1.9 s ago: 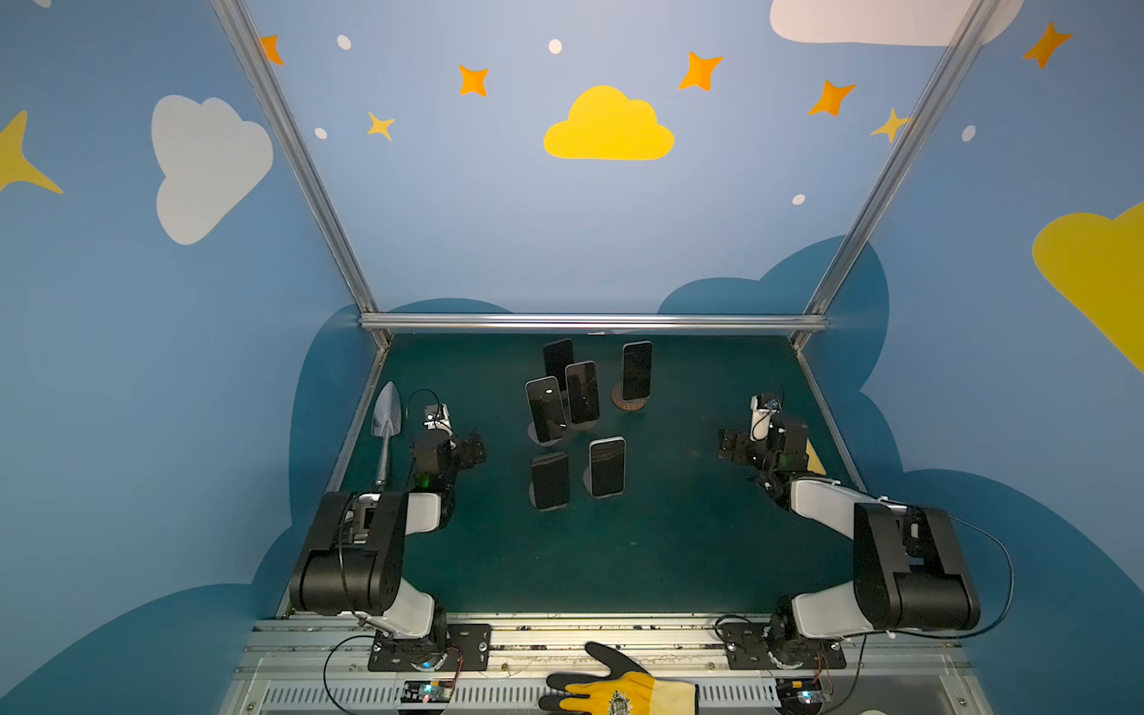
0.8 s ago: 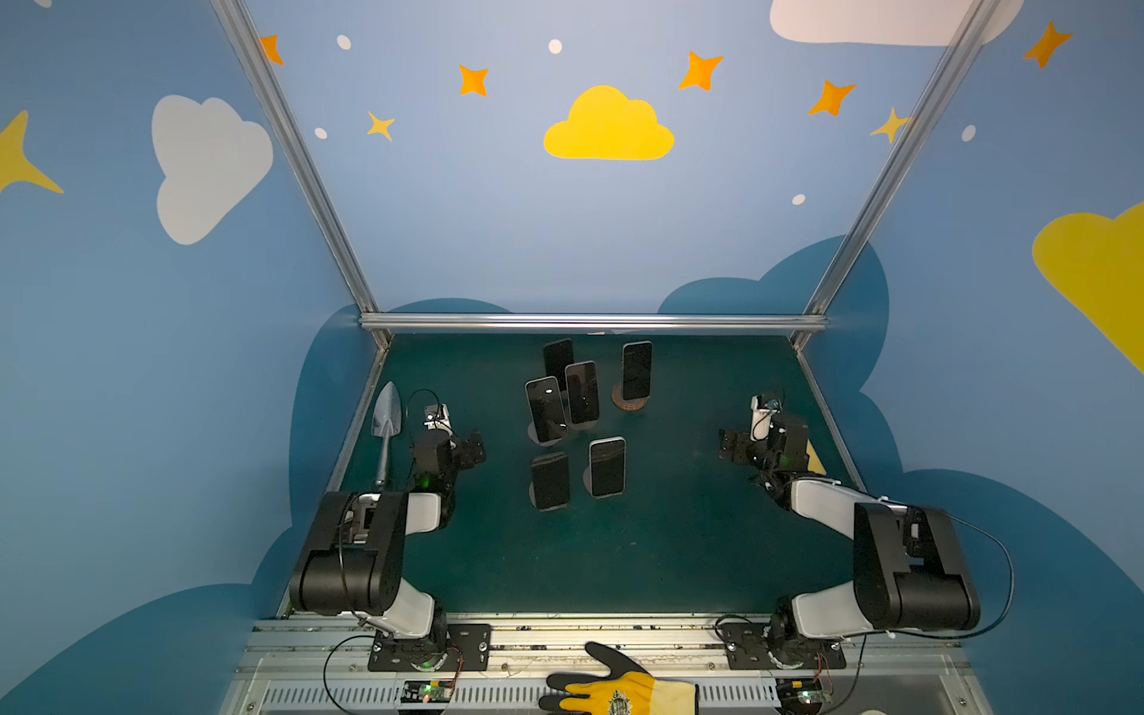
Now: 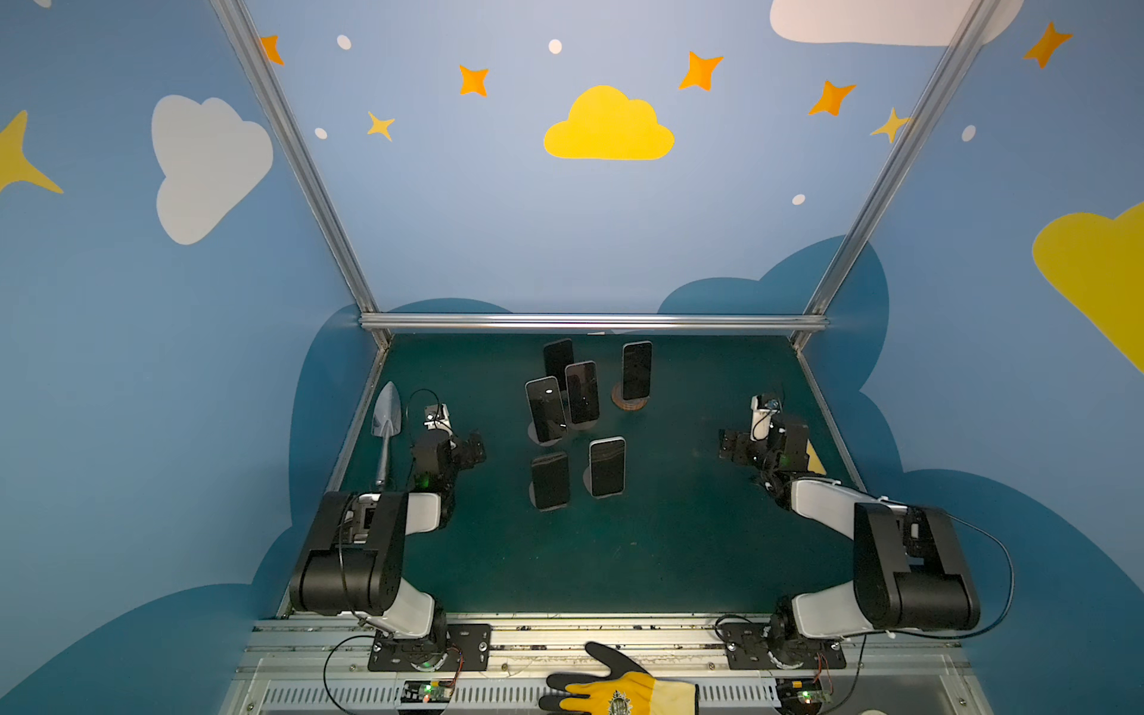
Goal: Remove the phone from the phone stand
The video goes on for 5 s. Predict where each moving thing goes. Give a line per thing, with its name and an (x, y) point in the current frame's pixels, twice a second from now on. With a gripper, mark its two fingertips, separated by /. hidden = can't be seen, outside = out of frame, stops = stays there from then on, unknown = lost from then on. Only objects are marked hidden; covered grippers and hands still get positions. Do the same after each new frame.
left gripper: (483, 458)/(479, 438) (483, 458)/(479, 438) (483, 458)/(479, 438) (483, 458)/(479, 438) (483, 455)/(479, 435) (483, 453)/(479, 432) (428, 405)/(406, 382) (427, 370)/(399, 350) (470, 369)/(445, 351) (493, 371)/(468, 354) (502, 370)/(477, 354)
right gripper: (720, 454)/(722, 433) (720, 454)/(722, 433) (720, 454)/(722, 433) (720, 454)/(722, 433) (720, 454)/(723, 433) (720, 454)/(724, 433) (725, 409)/(732, 383) (716, 398)/(729, 371) (701, 417)/(717, 395) (702, 429)/(713, 406) (708, 449)/(713, 425)

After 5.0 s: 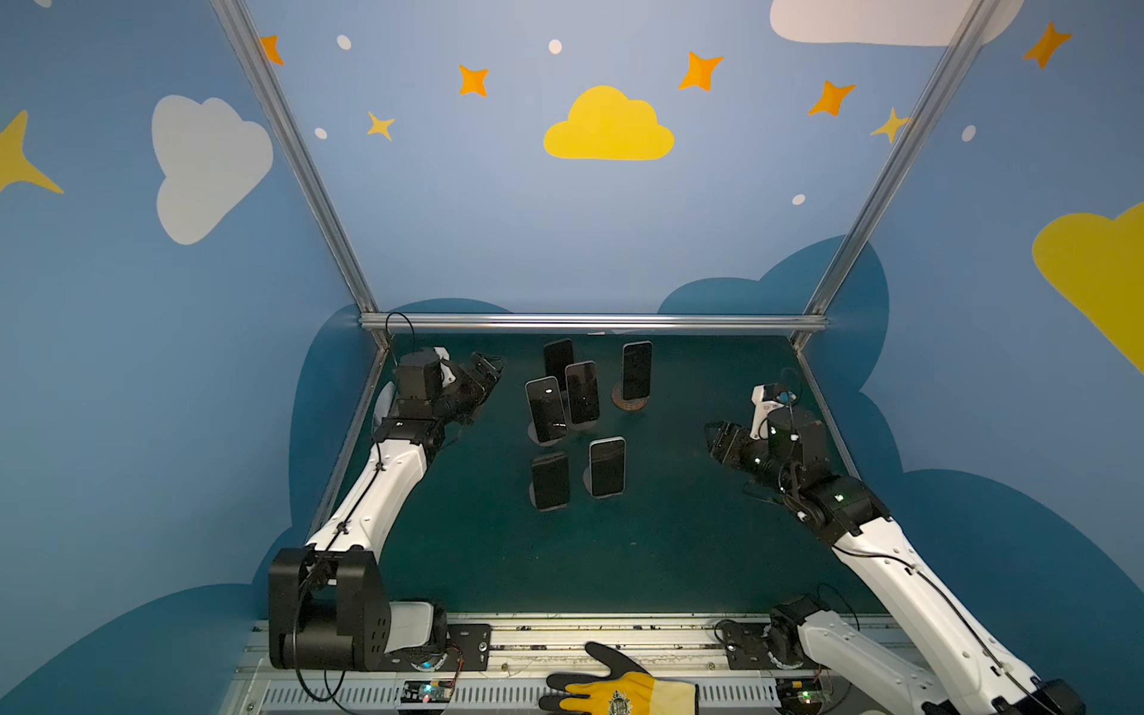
right gripper: (708, 449)/(713, 425) (656, 465)/(658, 436) (597, 458)/(608, 433) (597, 452)/(613, 430) (595, 452)/(619, 438) (589, 459)/(623, 453) (584, 463)/(625, 458) stops

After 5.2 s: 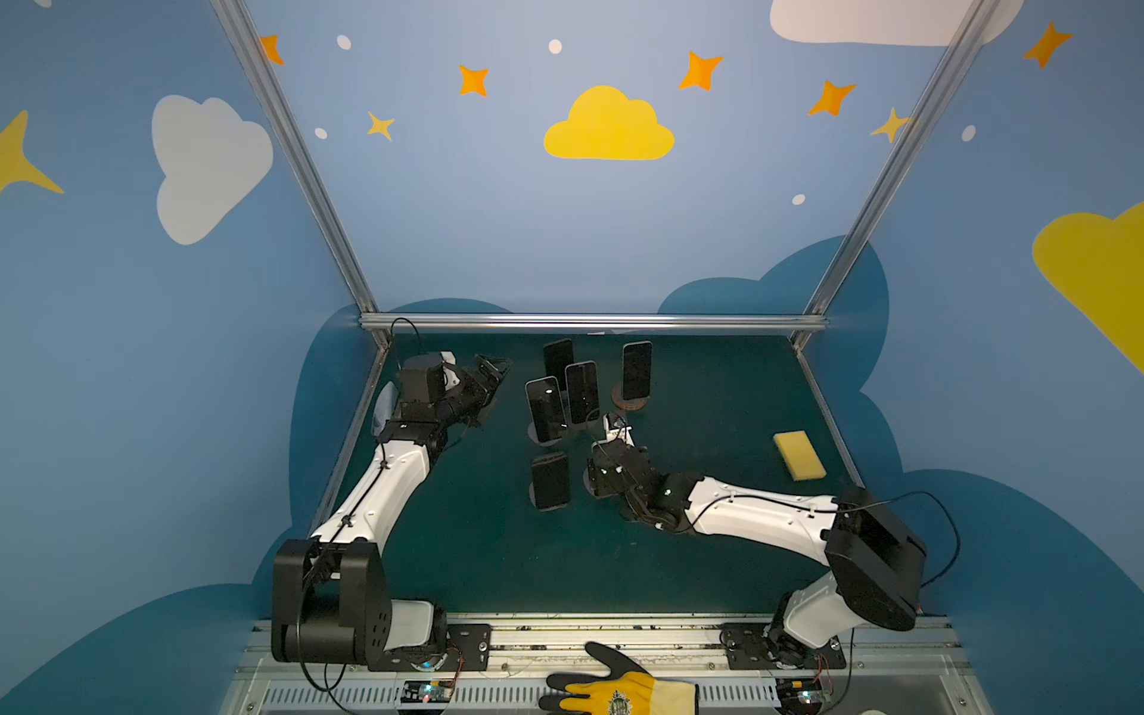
black phone with silver rim: (608, 467) (618, 461) (642, 459) (676, 455) (693, 456) (705, 459) (708, 468) (703, 475) (690, 475) stops
right gripper: (588, 468)/(626, 465) (599, 465)/(636, 461) (622, 465)/(660, 461) (656, 461)/(694, 457) (674, 461)/(711, 457) (685, 462)/(723, 459) (691, 468)/(726, 466) (689, 468)/(721, 468) (674, 458)/(708, 458) (663, 449)/(699, 449) (662, 451)/(703, 451)

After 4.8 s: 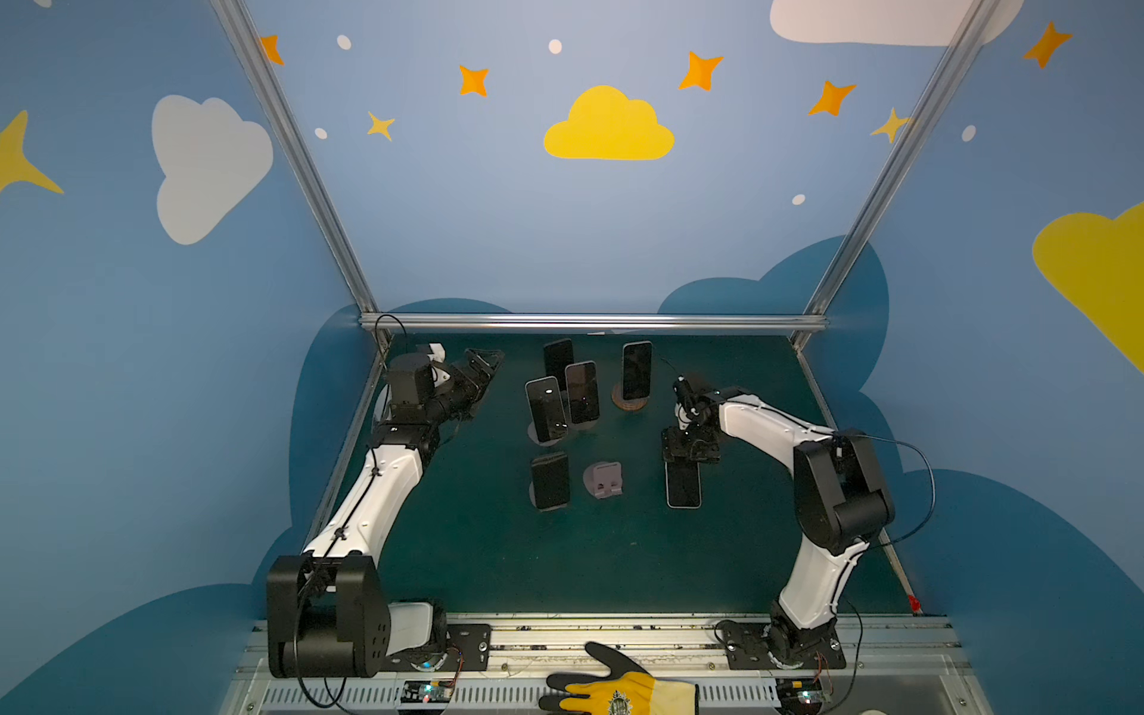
grey round phone stand: (602, 479) (602, 479) (602, 479) (602, 479) (602, 479) (602, 479) (602, 479) (602, 479) (610, 473) (630, 460) (681, 431)
right gripper: (663, 450)/(701, 450) (660, 452)/(708, 452) (658, 452)/(710, 452) (653, 453)/(707, 453) (636, 455)/(684, 458) (618, 460)/(659, 463) (595, 472)/(629, 470) (598, 475)/(620, 472) (605, 468)/(624, 466) (626, 457)/(646, 455) (676, 427)/(695, 427)

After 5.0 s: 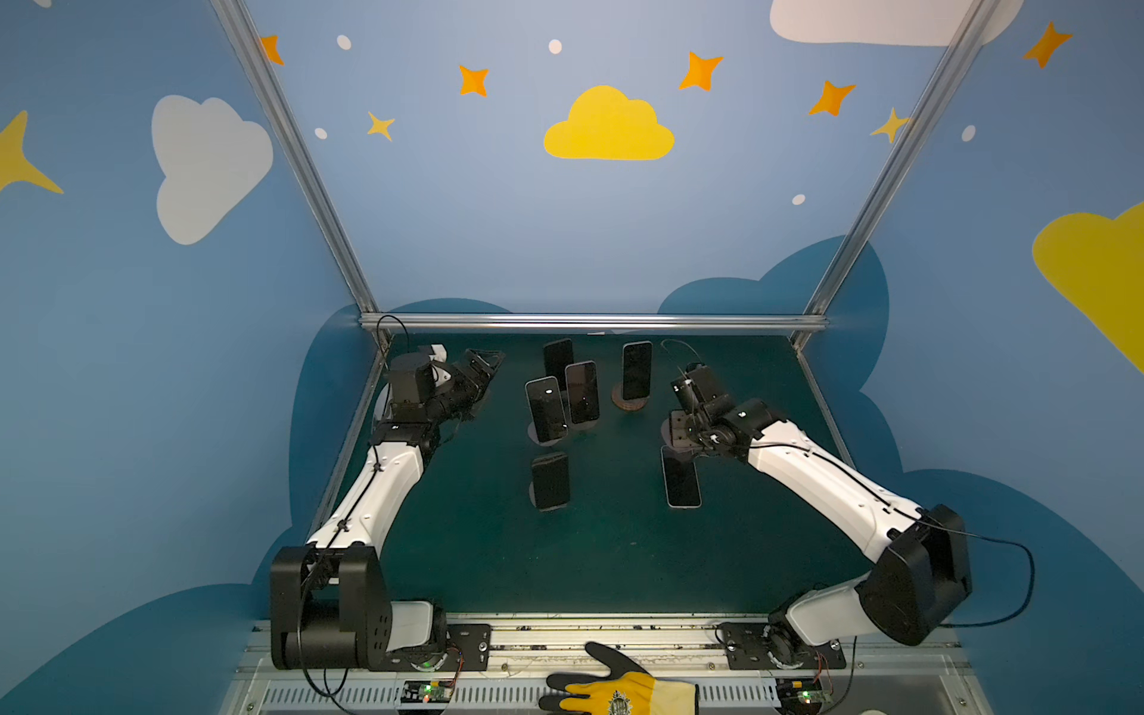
grey round phone stand: (681, 431) (695, 402) (691, 388) stops
left gripper: (500, 363)/(472, 350) (500, 363)/(472, 350) (502, 365)/(473, 353) (502, 367)/(474, 355) (502, 368)/(474, 356) (477, 374)/(450, 361) (463, 384)/(440, 368) (467, 377)/(441, 361) (470, 374)/(444, 359) stops
right gripper: (676, 427)/(695, 427) (692, 397)/(710, 397) (688, 382)/(707, 382) (686, 368)/(714, 371) (685, 355)/(728, 363) (640, 450)/(669, 440) (558, 479)/(583, 461) (527, 474)/(570, 467) stops

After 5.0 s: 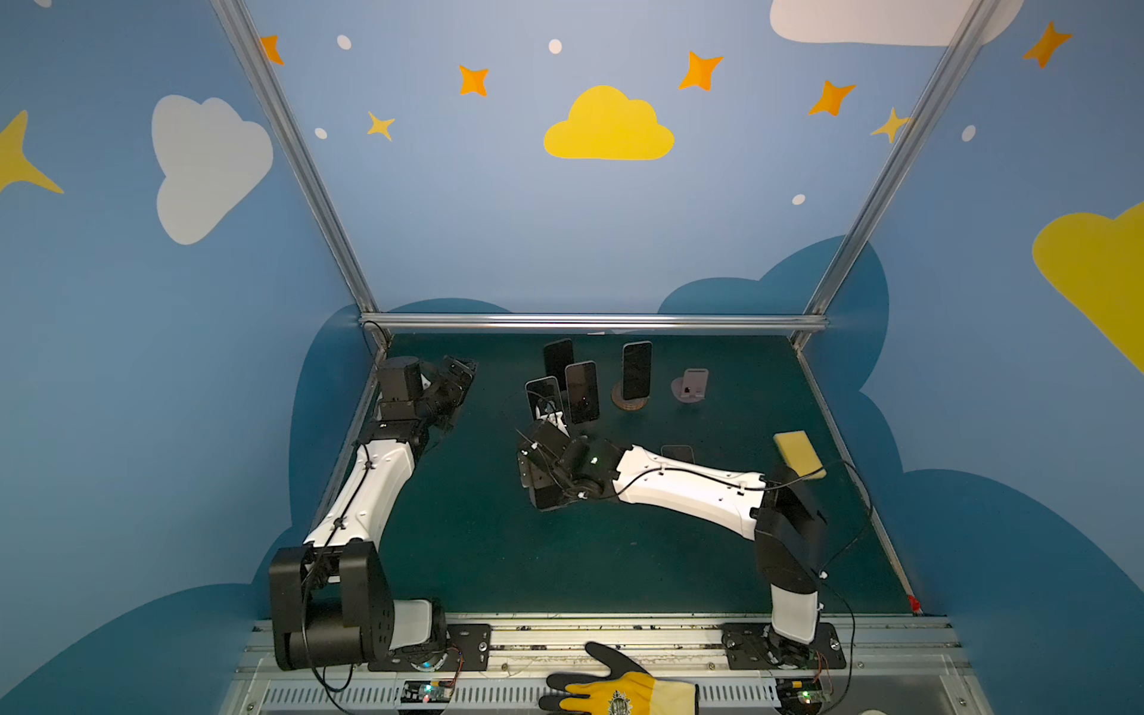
black phone: (551, 481) (551, 481) (551, 481) (556, 474) (569, 468) (605, 459) (644, 458) (694, 459) (734, 461) (740, 469) (742, 481)
left gripper: (475, 372)/(449, 357) (475, 371)/(449, 357) (475, 370)/(449, 356) (480, 370)/(453, 356) (492, 370)/(465, 356) (516, 372)/(490, 357) (535, 389)/(515, 362) (544, 398)/(525, 368) (553, 404)/(533, 372) stops
right gripper: (522, 470)/(568, 465) (525, 473)/(568, 467) (527, 475)/(568, 470) (535, 473)/(574, 467) (548, 471)/(587, 465) (583, 464)/(623, 459) (625, 462)/(664, 457) (673, 459)/(712, 457) (713, 456)/(752, 456) (720, 458)/(759, 459) (720, 461)/(761, 463)

